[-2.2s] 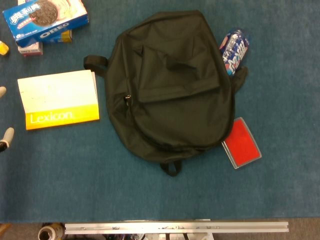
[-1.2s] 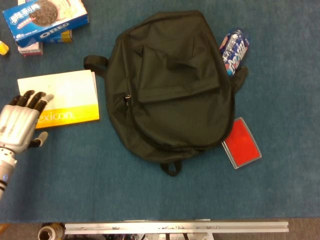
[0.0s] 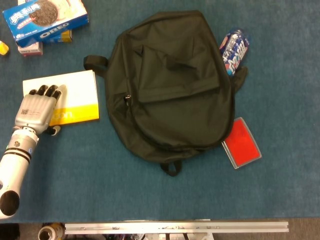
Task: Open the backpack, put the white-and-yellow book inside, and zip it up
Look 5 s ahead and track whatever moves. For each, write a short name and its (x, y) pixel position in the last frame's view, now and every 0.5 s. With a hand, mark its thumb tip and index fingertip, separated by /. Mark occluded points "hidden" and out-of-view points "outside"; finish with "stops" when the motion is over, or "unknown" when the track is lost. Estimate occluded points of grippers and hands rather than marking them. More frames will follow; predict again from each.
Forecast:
white-and-yellow book: (61, 99) (61, 99) (61, 94) (63, 87) (64, 80) (63, 75) (59, 73) (56, 74) (67, 93) (64, 101) (58, 105)
left robot hand: (58, 128)/(63, 88) (57, 126)/(61, 86) (56, 120)/(58, 84) (55, 109)/(56, 80) (55, 98)/(56, 78) (53, 89)/(54, 76) (48, 84)/(47, 73) (42, 87)/(40, 75) (47, 108)/(46, 98) (43, 117)/(43, 107) (37, 123)/(37, 113)
right robot hand: outside outside outside outside outside outside outside outside (275, 145)/(262, 100) (248, 150)/(230, 110) (214, 155)/(191, 122)

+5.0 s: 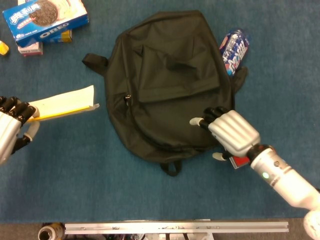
white-and-yellow book: (58, 105) (56, 104) (56, 105) (54, 105) (54, 105) (53, 105) (55, 104) (65, 105) (87, 109) (114, 114) (136, 116)
left robot hand: (37, 123)/(37, 113) (35, 123)/(34, 113) (34, 124)/(34, 113) (32, 124)/(32, 113) (31, 124)/(30, 114) (29, 123)/(29, 114) (30, 122)/(30, 113) (39, 122)/(39, 113) (58, 125)/(59, 116) (85, 127)/(86, 118) (107, 127)/(109, 118)
right robot hand: (214, 155)/(191, 122) (205, 149)/(182, 117) (199, 146)/(178, 118) (193, 125)/(180, 111) (192, 116)/(184, 108) (195, 110)/(188, 103) (207, 88)/(200, 81) (208, 64)/(201, 58) (189, 49)/(182, 45) (171, 44)/(163, 41) (160, 45)/(151, 43)

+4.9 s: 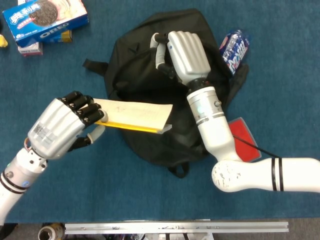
white-and-yellow book: (132, 116) (154, 119) (169, 116) (179, 111) (178, 105) (173, 101) (173, 102) (169, 93) (162, 86) (161, 83) (161, 90)
black backpack: (167, 87) (166, 86) (161, 88) (161, 88) (161, 88) (160, 88) stops
left robot hand: (102, 127)/(105, 118) (126, 128)/(129, 119) (143, 130)/(146, 121) (158, 126)/(161, 117) (161, 121)/(164, 112) (155, 118)/(158, 108) (156, 116)/(159, 106) (155, 107)/(157, 96) (149, 102)/(150, 90) (150, 100)/(150, 89) (156, 107)/(157, 97)
right robot hand: (161, 46)/(153, 44) (154, 43)/(145, 41) (152, 38)/(143, 37) (152, 37)/(143, 36) (153, 37)/(144, 35) stops

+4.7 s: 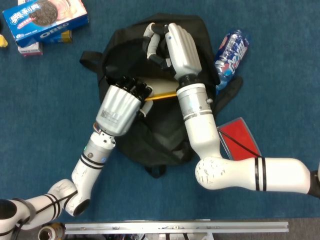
white-and-yellow book: (161, 85) (161, 94) (161, 92) (160, 86) (157, 84) (154, 80) (154, 82) (154, 84) (154, 85) stops
left robot hand: (151, 101)/(150, 91) (161, 113)/(163, 102) (165, 111)/(171, 102) (163, 105)/(169, 95) (158, 102)/(163, 91) (155, 96)/(161, 85) (152, 100)/(161, 82) (135, 112)/(145, 89) (107, 118)/(116, 89) (83, 119)/(90, 86) (68, 118)/(73, 83)
right robot hand: (155, 36)/(146, 34) (155, 37)/(146, 36) (155, 37)/(146, 36) (156, 38)/(146, 37) (155, 39)/(146, 37) (155, 39)/(145, 38) (158, 38)/(148, 38) (161, 38)/(151, 37) (162, 45)/(151, 44) (154, 62)/(144, 62) (145, 94)/(140, 76)

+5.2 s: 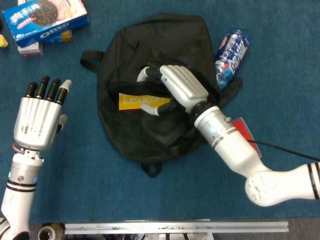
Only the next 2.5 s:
left robot hand: (65, 117)/(69, 82) (58, 114)/(60, 79) (54, 113)/(54, 77) (54, 114)/(54, 77) (49, 114)/(49, 76) (44, 122)/(42, 83)
right robot hand: (142, 106)/(139, 79) (153, 119)/(145, 79) (162, 125)/(148, 80) (174, 127)/(155, 67) (210, 104)/(201, 41) (274, 101)/(269, 54)

